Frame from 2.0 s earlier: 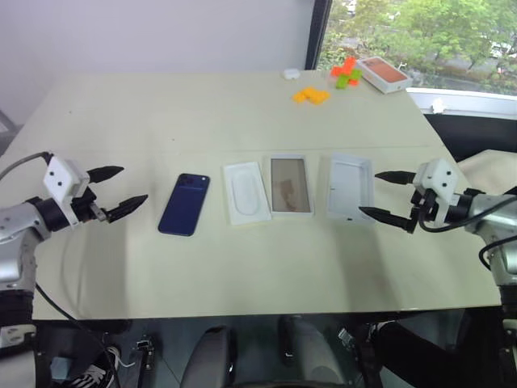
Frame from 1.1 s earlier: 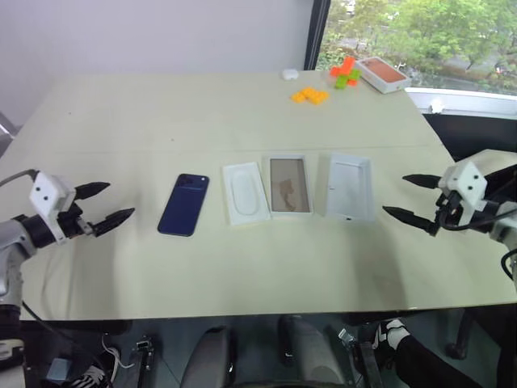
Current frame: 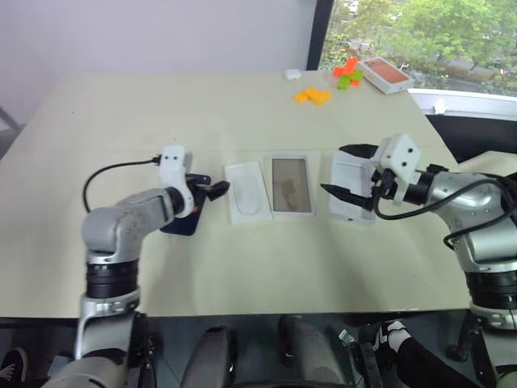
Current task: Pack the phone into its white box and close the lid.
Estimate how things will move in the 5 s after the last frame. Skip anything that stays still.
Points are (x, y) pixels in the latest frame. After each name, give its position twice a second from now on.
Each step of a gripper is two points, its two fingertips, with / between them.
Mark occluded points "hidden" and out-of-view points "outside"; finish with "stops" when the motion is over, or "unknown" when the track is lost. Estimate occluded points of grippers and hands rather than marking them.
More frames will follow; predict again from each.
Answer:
white insert tray: (246, 192) (246, 192) (248, 193) (243, 176) (280, 178) (294, 180) (295, 182) (296, 181) (294, 181) stops
left gripper: (211, 179)/(230, 184) (231, 190)/(249, 188) (236, 194)/(241, 200) (229, 175)/(232, 179) (267, 175)/(273, 180) (283, 177)/(292, 181) (284, 177)/(292, 181) (289, 165)/(306, 167) (264, 151)/(286, 157) (231, 136)/(258, 145) (208, 138)/(233, 157)
right gripper: (338, 149)/(320, 184) (337, 147)/(318, 183) (338, 146)/(318, 182) (341, 158)/(324, 193) (348, 170)/(331, 204) (351, 171)/(334, 204) (352, 168)/(334, 202) (352, 167)/(334, 200) (338, 160)/(326, 183) (322, 153)/(316, 162) (301, 175)/(300, 178)

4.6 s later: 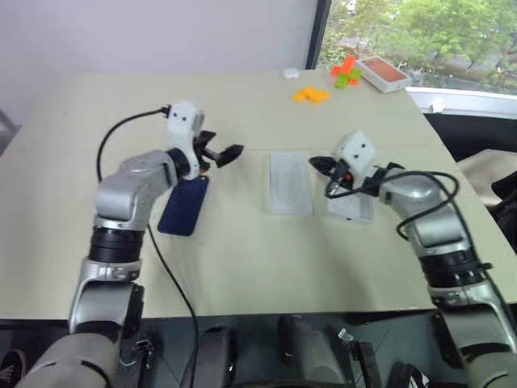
white insert tray: (291, 183) (291, 183) (290, 184) (289, 186) (289, 188) (288, 190) (288, 194) stops
white box base with brown interior: (290, 186) (290, 186) (290, 186) (289, 188) (289, 189) (288, 192) (288, 195) stops
left gripper: (217, 133)/(244, 146) (205, 139)/(230, 160) (195, 143)/(219, 169) (191, 139)/(216, 164) (190, 137)/(216, 162) (188, 143)/(213, 166) (173, 156)/(197, 172) (154, 178)/(170, 182) (161, 191)/(172, 192) (171, 195)/(183, 194) (180, 199)/(193, 196)
right gripper: (310, 158)/(309, 161) (299, 180)/(298, 182) (288, 198)/(287, 201) (281, 200)/(280, 202) (281, 200)/(280, 203) (280, 208)/(279, 210) (270, 195)/(270, 197) (235, 177)/(234, 179) (216, 187)/(216, 190) (211, 195)/(210, 198) (205, 202)/(205, 205)

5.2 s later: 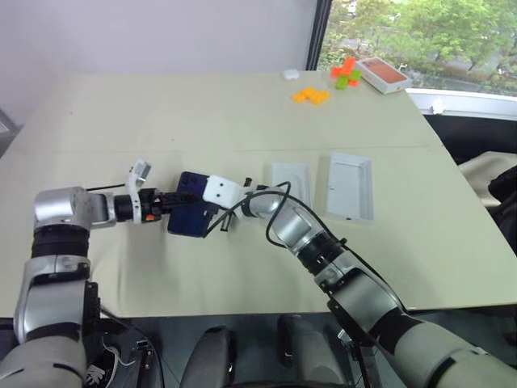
dark blue phone: (191, 205) (198, 197) (206, 189) (240, 172) (279, 182) (286, 189) (289, 193) stops
left gripper: (186, 200)/(199, 198) (194, 195)/(204, 193) (203, 190)/(209, 187) (238, 175)/(242, 172) (275, 185)/(279, 183) (280, 191)/(286, 188) (284, 187)/(301, 185) (278, 184)/(299, 181) (265, 179)/(281, 176) (241, 163)/(259, 167) (233, 152)/(253, 166)
right gripper: (205, 203)/(204, 206) (237, 189)/(230, 201) (269, 174)/(257, 197) (306, 182)/(295, 211) (338, 181)/(326, 213) (333, 179)/(320, 211) (328, 177)/(315, 209) (324, 174)/(311, 206) (313, 167)/(299, 198) (315, 168)/(302, 183) (325, 174)/(313, 177)

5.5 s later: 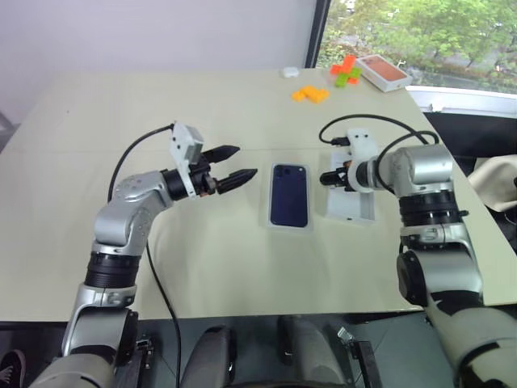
white box lid with phone picture: (351, 188) (359, 193) (370, 199) (378, 203) (379, 203) (347, 168) (294, 112) (264, 125) (256, 139) (244, 175) (244, 186)
left gripper: (240, 148)/(258, 170) (241, 144)/(260, 165) (241, 141)/(260, 161) (241, 140)/(261, 159) (243, 139)/(263, 158) (238, 136)/(258, 153) (227, 130)/(248, 145) (206, 130)/(225, 146) (201, 137)/(219, 154) (204, 145)/(222, 163) (208, 155)/(226, 173)
right gripper: (332, 178)/(320, 179) (338, 187)/(323, 188) (346, 200)/(329, 200) (356, 207)/(338, 206) (359, 209)/(348, 209) (332, 171)/(326, 169) (289, 107)/(283, 101) (264, 118)/(259, 114) (256, 133)/(250, 129) (243, 169)/(238, 165) (244, 180)/(239, 175)

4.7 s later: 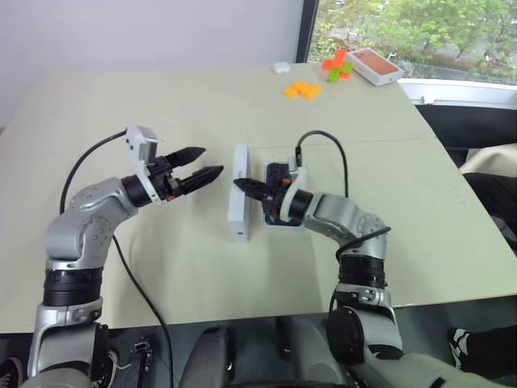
white box lid with phone picture: (239, 192) (248, 182) (249, 181) (250, 181) (265, 182) (284, 192) (286, 192) (290, 192) (292, 192) stops
left gripper: (206, 150)/(224, 167) (210, 158)/(228, 176) (225, 169)/(236, 178) (241, 179)/(244, 180) (256, 179)/(258, 180) (275, 175)/(277, 178) (271, 180)/(273, 182) (269, 188)/(270, 190) (267, 192)/(269, 195) (268, 184)/(270, 187) (269, 188)/(271, 190)
right gripper: (238, 185)/(233, 181) (248, 176)/(242, 171) (251, 180)/(243, 165) (254, 184)/(243, 159) (301, 151)/(292, 145) (332, 170)/(310, 176) (324, 172)/(310, 180) (318, 177)/(312, 181) (314, 179)/(313, 182) stops

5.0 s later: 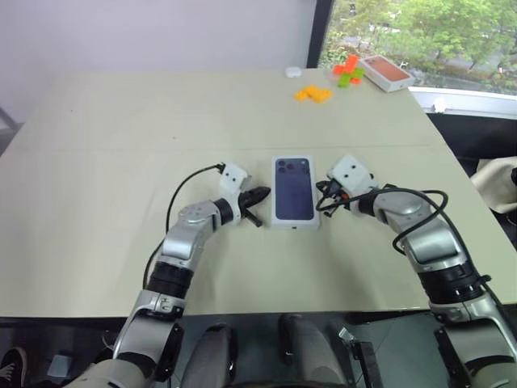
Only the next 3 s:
left gripper: (269, 188)/(271, 190) (268, 188)/(270, 190) (267, 189)/(269, 191) (271, 181)/(273, 184) (282, 190)/(284, 192) (286, 190)/(289, 192) (284, 205)/(286, 207)
right gripper: (317, 183)/(316, 185) (317, 182)/(316, 184) (318, 181)/(316, 183) (318, 173)/(317, 176) (307, 186)/(306, 188) (306, 191)/(305, 194) (313, 203)/(311, 205)

